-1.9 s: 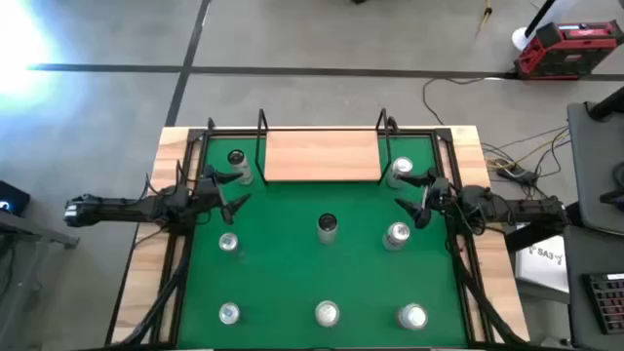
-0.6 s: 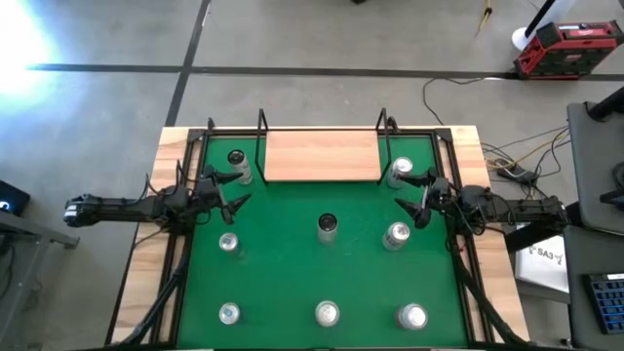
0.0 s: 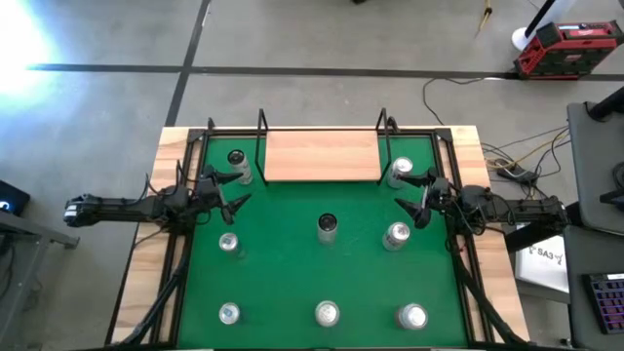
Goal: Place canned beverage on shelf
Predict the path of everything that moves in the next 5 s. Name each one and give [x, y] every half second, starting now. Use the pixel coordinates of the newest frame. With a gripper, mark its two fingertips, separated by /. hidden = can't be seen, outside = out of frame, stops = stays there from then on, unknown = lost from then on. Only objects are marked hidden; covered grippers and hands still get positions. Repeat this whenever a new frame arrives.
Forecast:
robot's right gripper: [391, 201]/[396, 180] [391, 199]/[397, 180] [391, 199]/[397, 180] [391, 201]/[396, 181] [387, 192]/[397, 175] [385, 190]/[402, 178] [395, 191]/[417, 185] [398, 176]/[420, 188] [404, 164]/[411, 188] [406, 157]/[409, 182] [404, 153]/[404, 175]

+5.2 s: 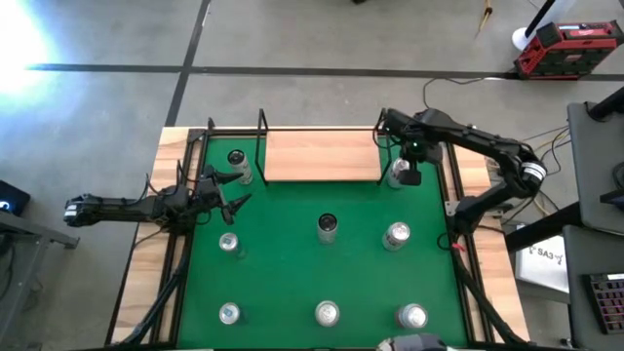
silver beverage can: [399, 173] [399, 173] [399, 173] [399, 173] [399, 179] [397, 193] [385, 200] [371, 191] [365, 170] [361, 149] [361, 135]
robot's right gripper: [402, 156]/[402, 177] [402, 157]/[402, 178] [402, 155]/[403, 176] [403, 160]/[403, 175] [403, 167]/[405, 182] [400, 178]/[404, 193] [384, 186]/[392, 202] [368, 179]/[381, 192] [360, 154]/[374, 167] [357, 134]/[369, 145] [358, 121]/[369, 132]

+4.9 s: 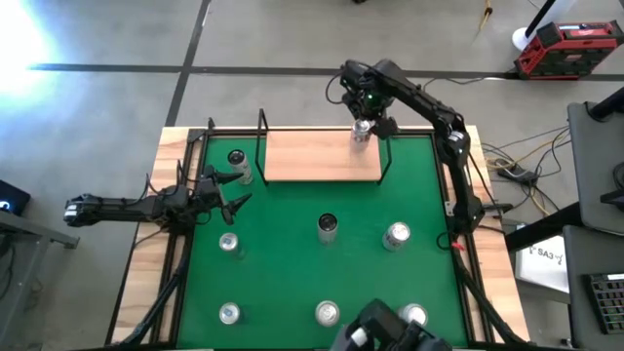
robot's right gripper: [357, 122]/[369, 133] [359, 120]/[370, 132] [361, 118]/[371, 130] [359, 119]/[372, 133] [346, 130]/[364, 143] [367, 183]/[388, 197] [388, 225]/[408, 243] [389, 231]/[401, 254] [395, 220]/[405, 244] [394, 223]/[403, 246] [391, 227]/[399, 247]

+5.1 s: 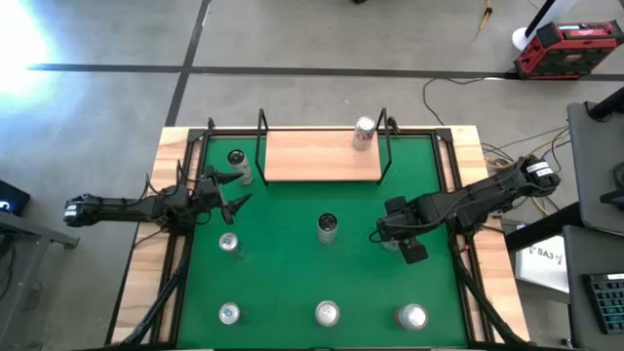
silver beverage can: [395, 236] [383, 226] [366, 191] [365, 178] [365, 165] [364, 157] stops
robot's right gripper: [391, 228]/[398, 246] [374, 218]/[388, 233] [357, 184]/[373, 197] [356, 160]/[372, 171] [357, 149]/[373, 159] [355, 151]/[371, 161] [353, 151]/[371, 162] [354, 152]/[373, 162] [349, 159]/[371, 167] [349, 191]/[372, 202] [364, 244]/[384, 262]

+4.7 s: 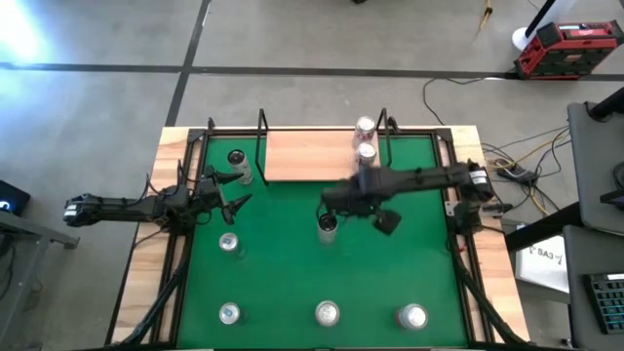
silver beverage can: [411, 317] [411, 317] [411, 317] [411, 317] [411, 317] [406, 317] hidden hidden hidden [340, 166] [336, 161]
robot's right gripper: [352, 208]/[373, 222] [377, 266]/[396, 287] [402, 300]/[427, 319] [401, 312]/[429, 318] [402, 321]/[429, 326] [402, 317]/[423, 322] [383, 286]/[404, 295] [353, 217]/[373, 224] [341, 179]/[361, 183] [331, 161]/[351, 163] [324, 159]/[343, 156]

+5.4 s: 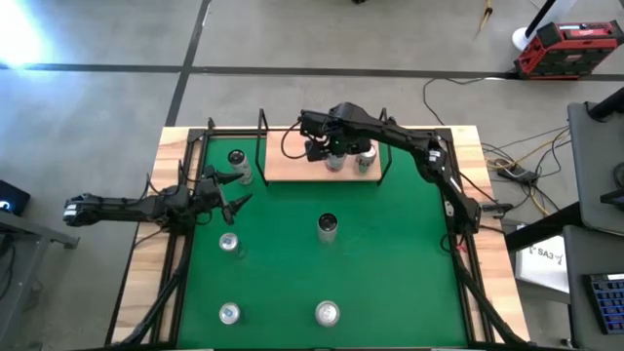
silver beverage can: [336, 156] [336, 156] [336, 157] [334, 160] [333, 162] [333, 162] [334, 162] [335, 161] [335, 158] [334, 150] [333, 140]
robot's right gripper: [326, 155]/[345, 152] [326, 155]/[345, 152] [326, 155]/[345, 154] [324, 158]/[343, 159] [323, 158]/[344, 160] [322, 160]/[345, 159] [323, 162]/[344, 154] [326, 160]/[343, 154] [325, 155]/[342, 151] [328, 146]/[345, 142] [326, 137]/[343, 132]

